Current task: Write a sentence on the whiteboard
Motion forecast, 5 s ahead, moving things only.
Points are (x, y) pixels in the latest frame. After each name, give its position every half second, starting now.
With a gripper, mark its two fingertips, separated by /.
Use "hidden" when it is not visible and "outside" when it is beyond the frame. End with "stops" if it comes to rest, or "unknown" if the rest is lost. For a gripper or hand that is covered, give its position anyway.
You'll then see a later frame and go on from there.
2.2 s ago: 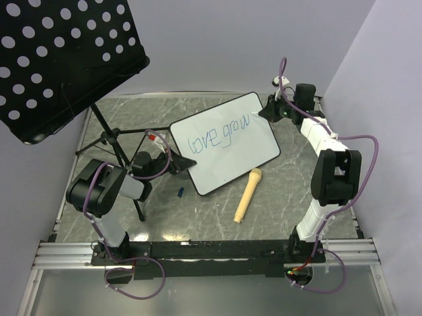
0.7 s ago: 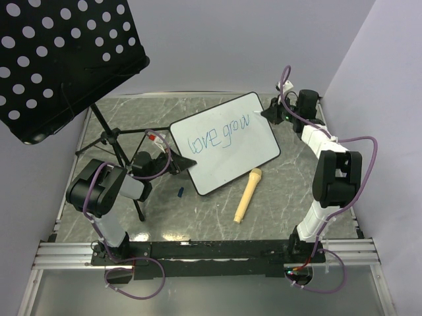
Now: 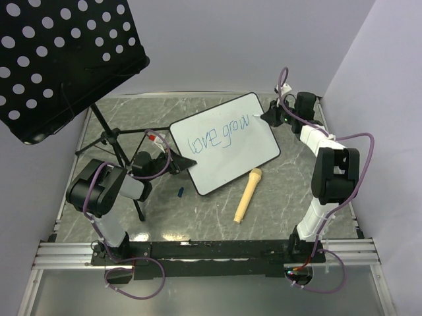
white marker with blue ink: (262, 117) (261, 117) (260, 117) (259, 119) (259, 120) (261, 121) (263, 122) (262, 124) (259, 126) (259, 116) (253, 136)
robot's right gripper: (261, 116)/(263, 115) (260, 117)/(262, 116) (258, 116)/(259, 116) (258, 119)/(259, 118) (258, 120)/(259, 119) (261, 121)/(262, 120) (262, 121)/(264, 120) (263, 125)/(264, 124) (259, 127)/(260, 126) (258, 114)/(259, 113) (251, 137)/(251, 136)

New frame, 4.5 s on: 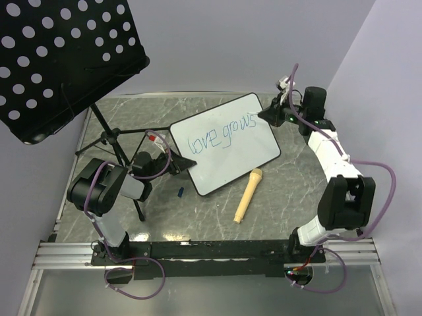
white marker with blue ink: (259, 115) (252, 138) (251, 147) (249, 149) (242, 153) (243, 153) (243, 153) (244, 151) (243, 149) (242, 149) (244, 158)
robot's right gripper: (258, 114)/(259, 113) (250, 139)/(251, 138) (250, 147)/(251, 146) (247, 149)/(248, 148) (241, 153)/(242, 152) (241, 153)/(242, 152) (242, 153)/(243, 152) (243, 152)/(244, 151) (241, 148)/(241, 146) (240, 149)/(241, 148) (243, 160)/(244, 159)

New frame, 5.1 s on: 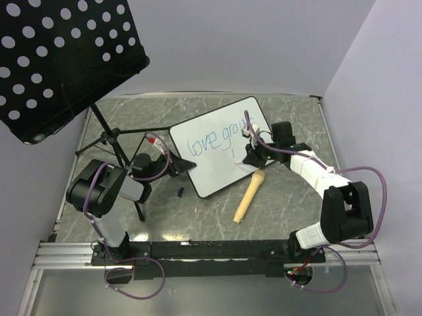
robot's right gripper: (243, 161)/(244, 160) (242, 157)/(243, 156) (241, 154)/(242, 153) (236, 155)/(237, 153) (237, 157)/(237, 156) (239, 161)/(240, 160) (242, 160)/(243, 158) (243, 157)/(243, 156) (242, 154)/(243, 152) (243, 156)/(244, 155) (245, 157)/(246, 156)

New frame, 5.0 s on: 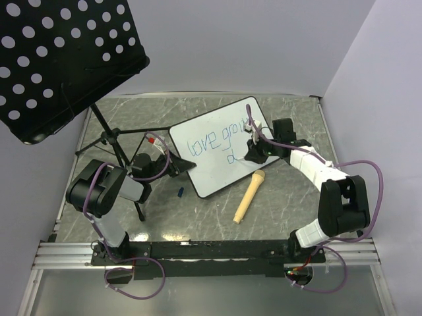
white marker with blue ink: (246, 157) (248, 153) (249, 150) (250, 148) (249, 147) (249, 148) (248, 149) (247, 151) (247, 153) (250, 153) (251, 153)
robot's right gripper: (245, 157)/(246, 156) (247, 152)/(248, 151) (249, 149)/(250, 148) (249, 148)/(249, 146) (248, 147)/(249, 146) (248, 148)/(249, 147) (248, 149)/(249, 148) (246, 150)/(247, 149) (246, 154)/(247, 153) (249, 153)/(250, 152) (250, 153)/(251, 152)

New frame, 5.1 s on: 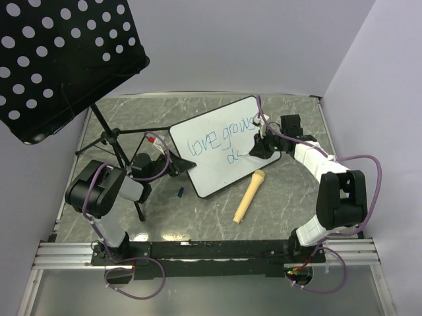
white marker with blue ink: (251, 153) (250, 149) (249, 148) (251, 149) (253, 150) (254, 149) (254, 142) (254, 142) (254, 144) stops
robot's right gripper: (250, 153)/(251, 152) (249, 149)/(250, 148) (249, 148)/(250, 147) (249, 150)/(250, 149) (253, 154)/(254, 153) (254, 148)/(254, 147) (253, 142)/(254, 141) (252, 142)/(253, 141) (253, 142)/(254, 141) (251, 147)/(252, 146) (252, 147)/(253, 146)

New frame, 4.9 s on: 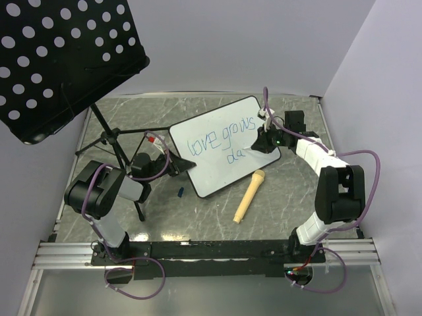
white marker with blue ink: (253, 147) (254, 146) (255, 148) (256, 151) (256, 147) (256, 137) (255, 137) (256, 144) (258, 150) (260, 143) (262, 141)
robot's right gripper: (252, 147)/(253, 146) (253, 146)/(254, 145) (254, 147)/(255, 146) (254, 152)/(255, 151) (256, 146)/(257, 145) (255, 137)/(256, 136) (254, 137)/(255, 136) (255, 144)/(256, 143) (258, 151)/(259, 150) (259, 143)/(260, 142) (261, 141)/(262, 140)

